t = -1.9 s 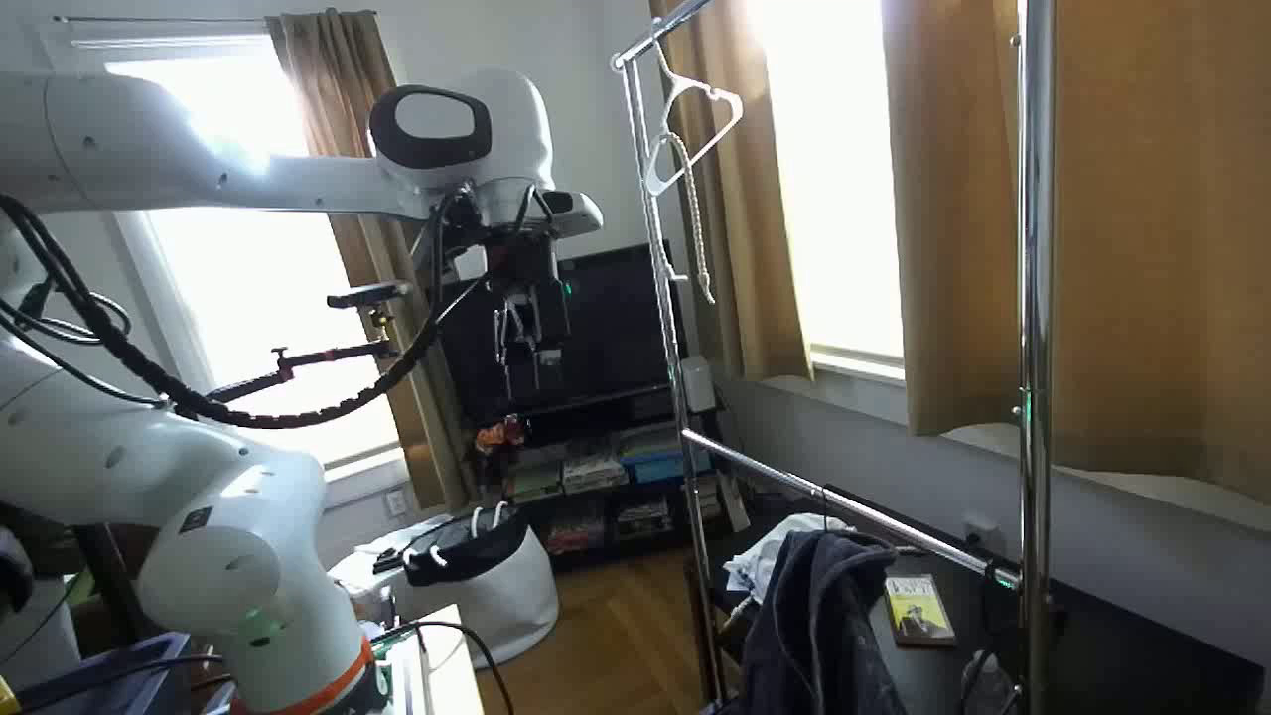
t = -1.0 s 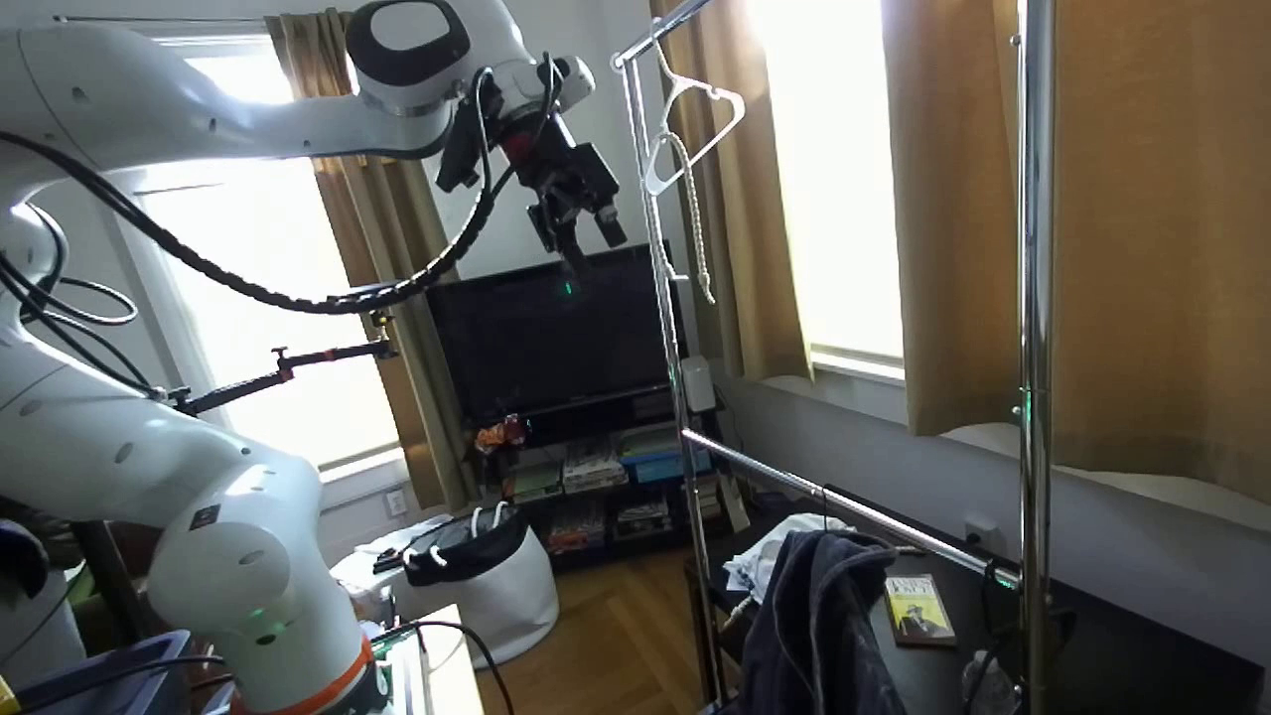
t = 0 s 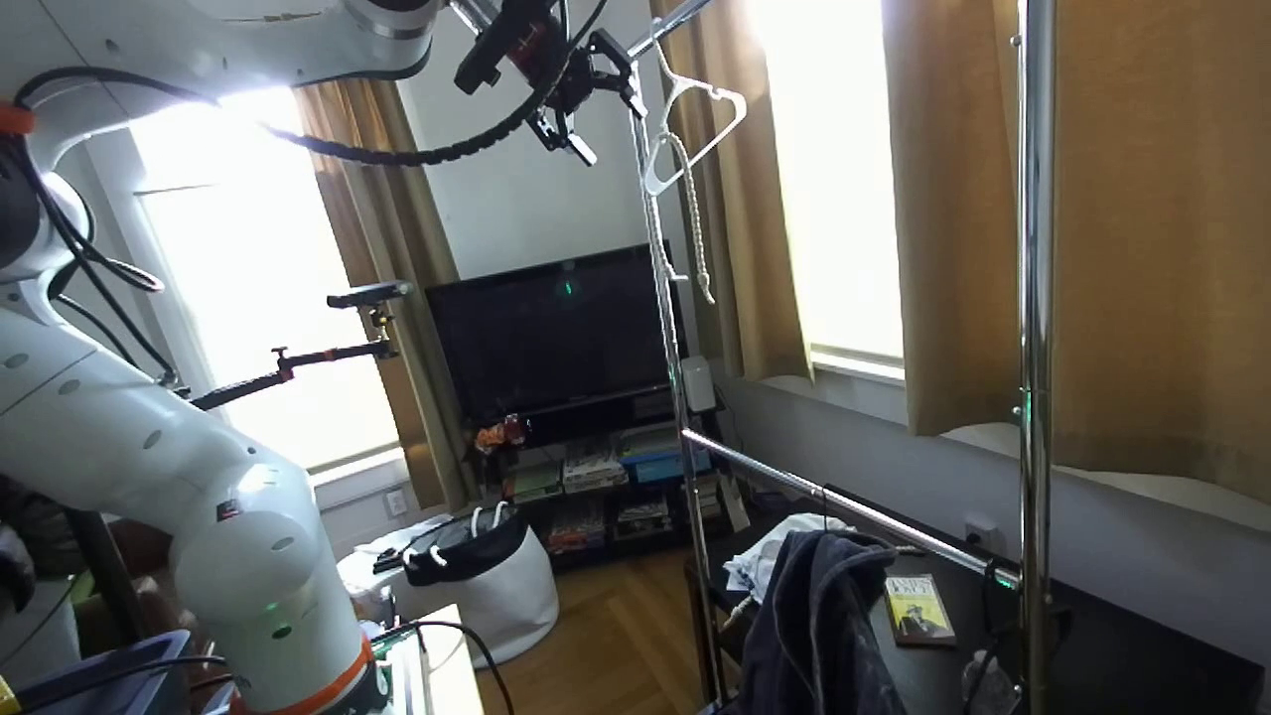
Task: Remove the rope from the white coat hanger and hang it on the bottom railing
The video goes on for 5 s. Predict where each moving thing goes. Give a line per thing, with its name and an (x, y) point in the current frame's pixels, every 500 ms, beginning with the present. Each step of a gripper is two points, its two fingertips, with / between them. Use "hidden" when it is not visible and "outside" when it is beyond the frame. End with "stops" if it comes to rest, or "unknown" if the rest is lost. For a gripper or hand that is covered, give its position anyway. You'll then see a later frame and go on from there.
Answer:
white rope: (679, 212) (678, 213) (678, 214) (677, 214) (677, 214) (679, 213) (685, 210) (686, 205) (674, 208) (658, 214) (653, 218)
gripper: (644, 117)/(597, 161) (658, 69)/(611, 114) (668, 116)/(623, 148) (670, 125)/(631, 159) (687, 103)/(654, 142) (695, 117)/(669, 148) (690, 131)/(678, 145) (680, 133)/(678, 136) (678, 113)/(677, 115) (671, 100)/(670, 101) (672, 129)/(651, 148)

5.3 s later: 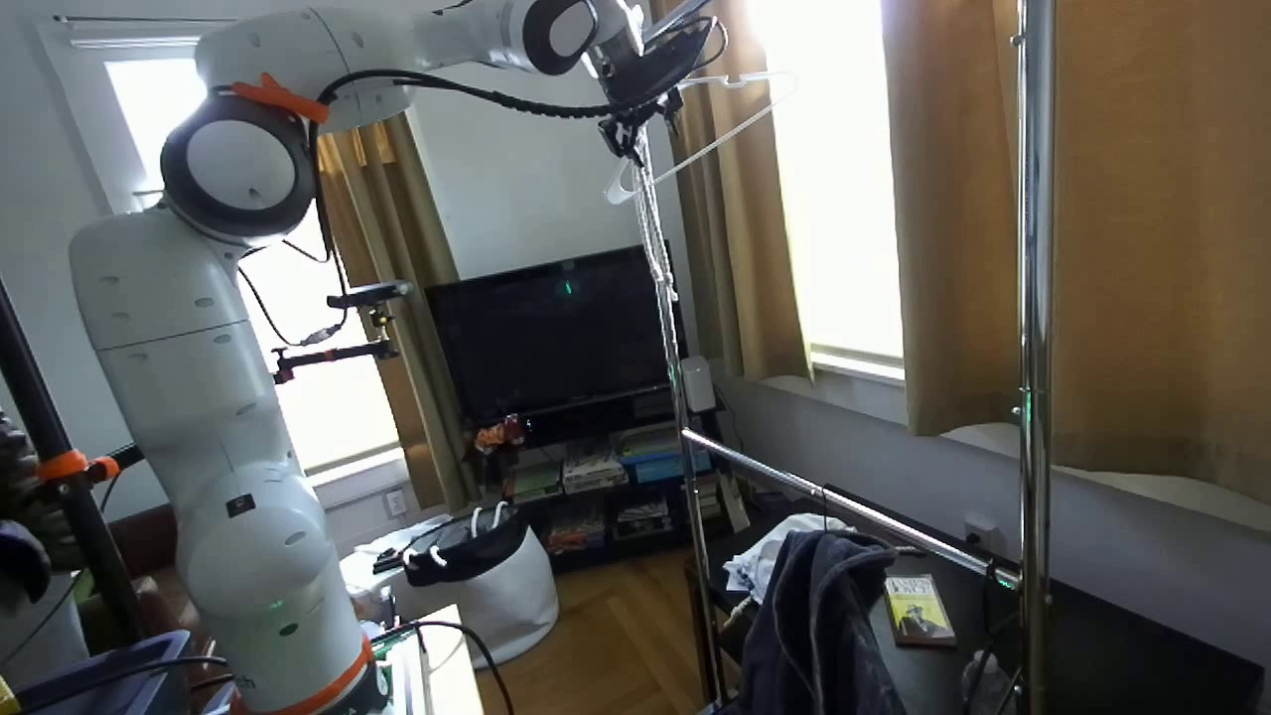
white coat hanger: (693, 113) (694, 113) (691, 116) (686, 120) (679, 124) stops
gripper: (675, 138)/(644, 165) (654, 132)/(614, 158) (652, 130)/(611, 152) (664, 149)/(622, 167) (663, 147)/(620, 163) (662, 147)/(619, 164) (664, 140)/(621, 158) (635, 143)/(593, 159) (648, 133)/(605, 151) (674, 135)/(632, 159) (687, 150)/(646, 175)

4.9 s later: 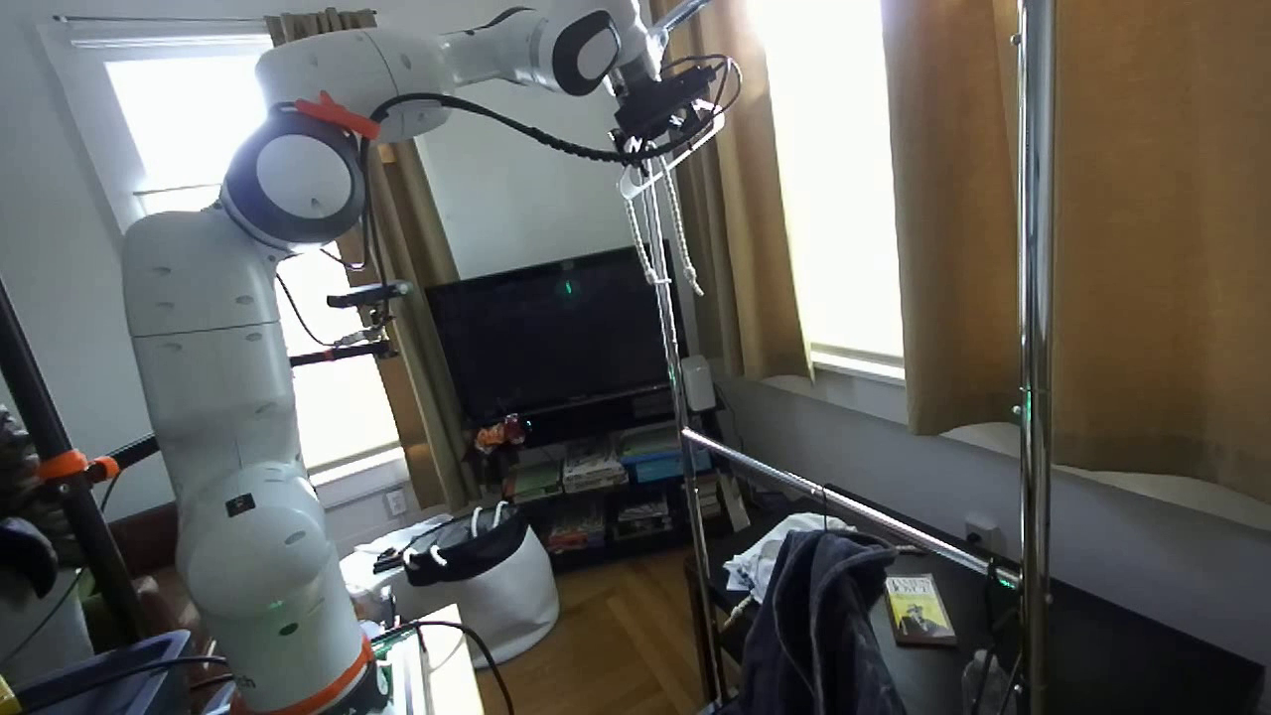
white rope: (659, 219) (658, 221) (656, 219) (653, 211) (647, 199) (633, 195) (629, 190) (613, 191) (605, 223) (640, 265) (705, 300)
gripper: (689, 150)/(648, 175) (675, 146)/(638, 169) (655, 156)/(641, 163) (646, 158)/(641, 160) (634, 133)/(629, 136) (623, 138)/(619, 141) (622, 131)/(617, 134) (601, 127)/(596, 130) (584, 152)/(579, 155) (650, 199)/(644, 201) (719, 237)/(712, 239)

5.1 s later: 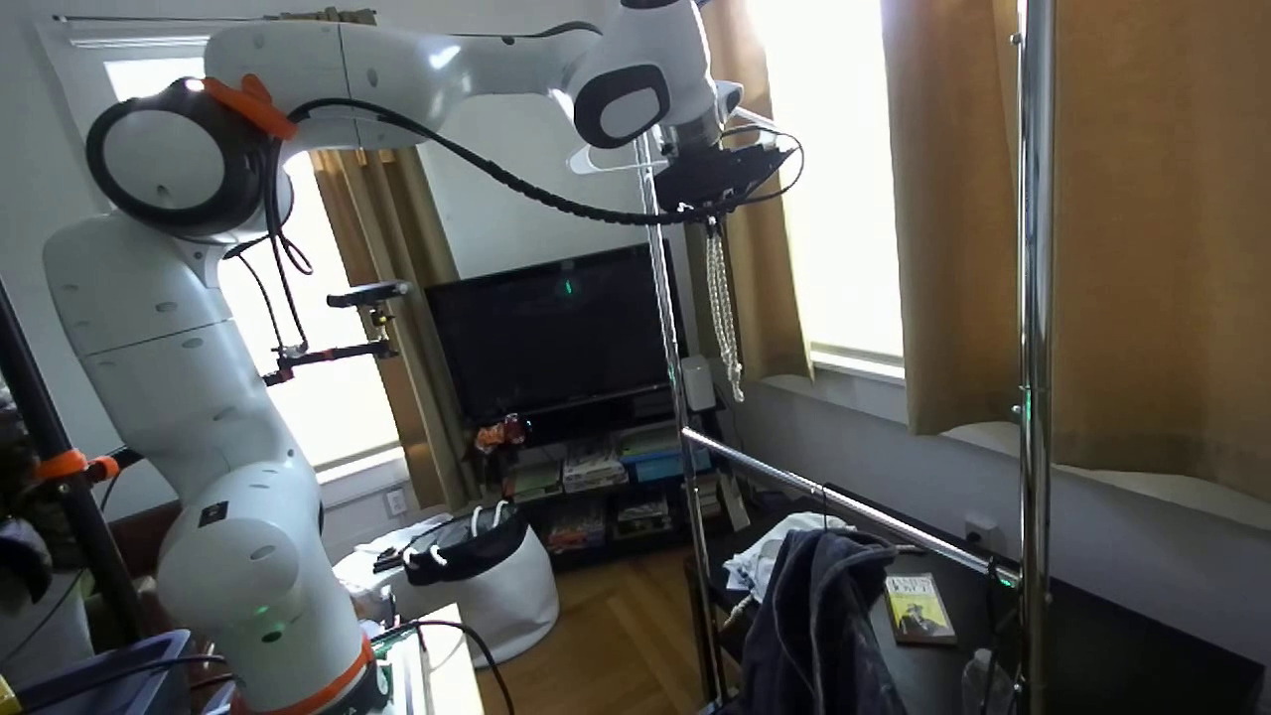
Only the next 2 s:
white rope: (723, 310) (732, 356) (737, 373) (741, 388) (745, 401)
gripper: (719, 237)/(713, 238) (732, 275)/(726, 276) (736, 321)/(731, 321) (738, 319)/(732, 319) (744, 343)/(739, 343)

